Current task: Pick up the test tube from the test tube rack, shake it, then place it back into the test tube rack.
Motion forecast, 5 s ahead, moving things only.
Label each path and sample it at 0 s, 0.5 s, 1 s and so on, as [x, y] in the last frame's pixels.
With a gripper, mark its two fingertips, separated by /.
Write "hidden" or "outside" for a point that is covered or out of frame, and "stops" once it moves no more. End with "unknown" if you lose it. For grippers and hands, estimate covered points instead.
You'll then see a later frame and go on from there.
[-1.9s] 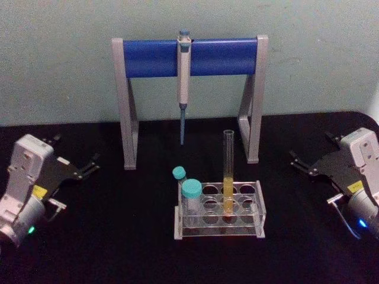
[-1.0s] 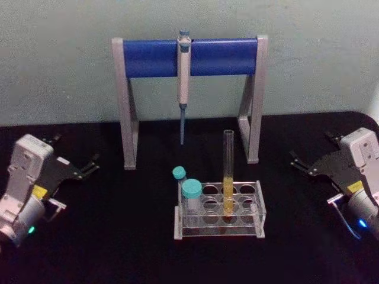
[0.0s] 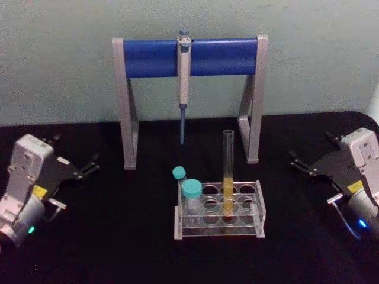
robot's right gripper: [294, 152]/[328, 133] [294, 152]/[328, 133] [294, 152]/[328, 133] [289, 155]/[322, 136] [265, 163]/[296, 144] [247, 174]/[274, 155] [225, 169]/[250, 149] [213, 165]/[237, 147] [213, 165]/[235, 146] [217, 160]/[231, 149] [222, 157]/[228, 153]

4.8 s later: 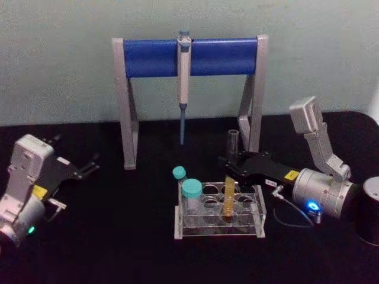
glass test tube with yellow liquid: [230, 174] [231, 172] [231, 171] [231, 158] [234, 127] [227, 118] [242, 123] [239, 131] [222, 123] [230, 113] [240, 114]
robot's right gripper: [221, 158]/[228, 152] [222, 157]/[228, 153] [221, 156]/[227, 151] [222, 144]/[228, 139] [224, 113]/[230, 107] [217, 105]/[223, 98] [240, 108]/[247, 102] [227, 125]/[233, 118] [210, 105]/[216, 99] [226, 98]/[233, 93] [230, 97]/[236, 92]

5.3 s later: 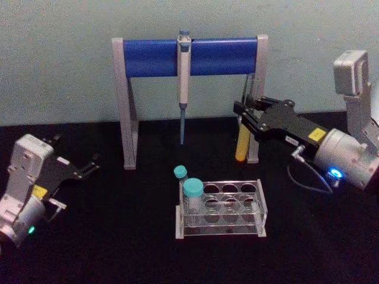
glass test tube with yellow liquid: [246, 117] [235, 136] [224, 121] [235, 115] [244, 116] [240, 114] [232, 113] [224, 111] [229, 111] [230, 109] [234, 126]
robot's right gripper: [239, 103]/[246, 97] [225, 120]/[232, 114] [211, 104]/[217, 99] [226, 99]/[232, 94] [235, 99]/[241, 94] [238, 116]/[245, 111] [204, 107]/[210, 101] [216, 96]/[222, 91] [220, 96]/[227, 90] [221, 95]/[227, 90] [224, 110]/[231, 104]

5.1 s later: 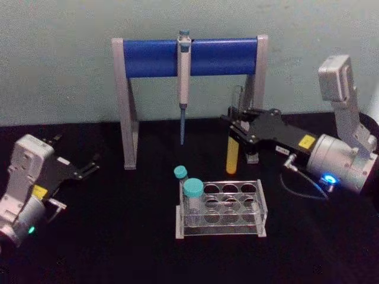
glass test tube with yellow liquid: [235, 130] [237, 146] [234, 151] [233, 160] [233, 170] [232, 175] [232, 177] [232, 177] [229, 174] stops
robot's right gripper: [225, 116]/[231, 110] [227, 132]/[233, 126] [224, 136]/[230, 131] [224, 146]/[230, 141] [224, 156]/[230, 151] [223, 162]/[229, 157] [223, 166]/[228, 160] [221, 167]/[229, 159] [215, 172]/[234, 154] [216, 175]/[239, 152] [247, 177]/[274, 155]

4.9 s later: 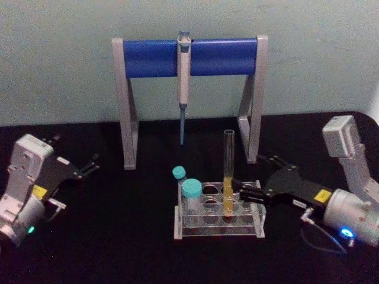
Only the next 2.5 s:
robot's right gripper: [237, 180]/[262, 156] [274, 171]/[307, 152] [277, 175]/[312, 158] [275, 182]/[310, 167] stops

